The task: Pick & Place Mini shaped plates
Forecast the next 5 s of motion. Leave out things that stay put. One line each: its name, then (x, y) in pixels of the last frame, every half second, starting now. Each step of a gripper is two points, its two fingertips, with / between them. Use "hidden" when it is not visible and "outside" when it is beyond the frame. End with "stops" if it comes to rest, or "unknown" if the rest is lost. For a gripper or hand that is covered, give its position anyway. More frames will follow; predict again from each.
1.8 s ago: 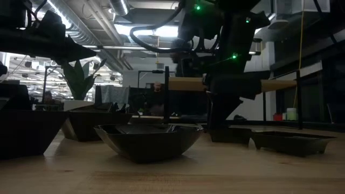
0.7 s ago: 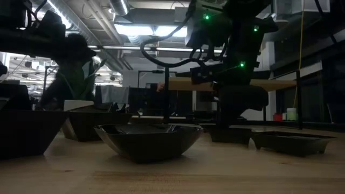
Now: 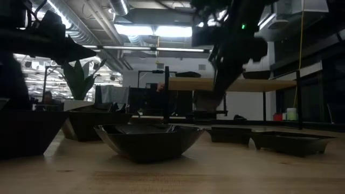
small black square plate: (208, 100) (212, 61) (213, 48) (216, 59) (220, 69) (222, 77) stops
robot's right gripper: (213, 101)/(213, 100) (218, 55)/(218, 55) (216, 52)/(216, 52) (221, 63)/(221, 63) (224, 76)/(224, 76) (224, 80)/(225, 80) (220, 78)/(222, 77) (207, 55)/(209, 57) (205, 29)/(205, 35) (204, 22)/(200, 31) (197, 47)/(194, 55)

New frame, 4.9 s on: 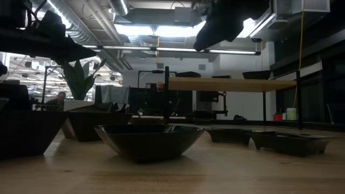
small black square plate: (230, 135) (230, 135) (230, 135) (230, 135) (230, 135) (230, 135) (233, 135) (236, 119) (229, 77) (218, 44) (213, 41)
robot's right gripper: (197, 46)/(194, 53) (214, 44)/(211, 54) (204, 113)/(206, 113) (217, 130)/(218, 128) (216, 136)/(217, 133) (218, 143)/(218, 139) (220, 140)/(220, 139) (231, 122)/(231, 122) (227, 65)/(227, 65) (214, 29)/(214, 29) (212, 34)/(212, 34)

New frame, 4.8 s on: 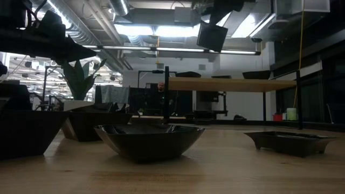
small black square plate: (212, 37) (215, 47) (219, 57) (220, 64) (221, 70) (221, 75) stops
robot's right gripper: (212, 30)/(212, 30) (213, 42)/(213, 42) (218, 54)/(218, 54) (219, 67)/(219, 67) (221, 70)/(221, 69) (220, 74)/(221, 74) (219, 69)/(220, 69) (221, 58)/(221, 58) (237, 40)/(237, 42) outside (275, 7)/(267, 15)

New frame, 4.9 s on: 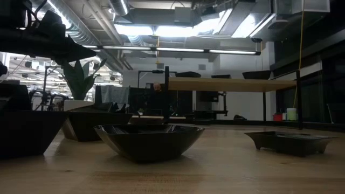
small black square plate: (291, 143) (291, 143) (291, 143) (291, 143) (291, 143) (291, 143) (291, 138) (296, 110) (296, 80) (278, 38) (237, 37)
robot's right gripper: outside/(264, 2) (295, 93)/(283, 93) (316, 120)/(304, 118) (326, 137)/(298, 127) (330, 154)/(296, 139) (330, 175)/(297, 157) (319, 169)/(308, 162) (327, 150)/(326, 149) (308, 79)/(308, 79) (287, 32)/(286, 33) (236, 37)/(236, 37)

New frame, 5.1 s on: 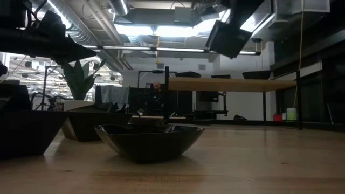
small black square plate: (228, 39) (211, 45) (214, 50) (223, 61) (223, 72) (223, 75) stops
robot's right gripper: (230, 41)/(229, 41) (210, 46)/(210, 46) (208, 43)/(208, 43) (222, 65)/(222, 65) (222, 74)/(222, 74) (223, 79)/(223, 79) (218, 72)/(220, 71) (212, 59)/(214, 59) (199, 35)/(201, 39) outside/(173, 8) (121, 34)/(122, 39)

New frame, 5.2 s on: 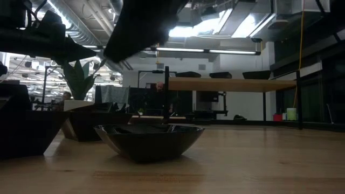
deep black square bowl: (95, 126) (95, 126) (95, 126) (95, 126) (95, 126) (95, 126) (95, 126) (97, 126) (100, 126) (102, 126) (97, 127)
robot's right gripper: (107, 62)/(112, 65) (110, 98)/(119, 100) (113, 109)/(122, 109) (113, 109)/(122, 108) (105, 104)/(110, 100) (105, 102)/(111, 99) (106, 106)/(114, 106) (111, 110)/(120, 112) (111, 110)/(119, 112) (115, 111)/(115, 111) (110, 99)/(111, 99)

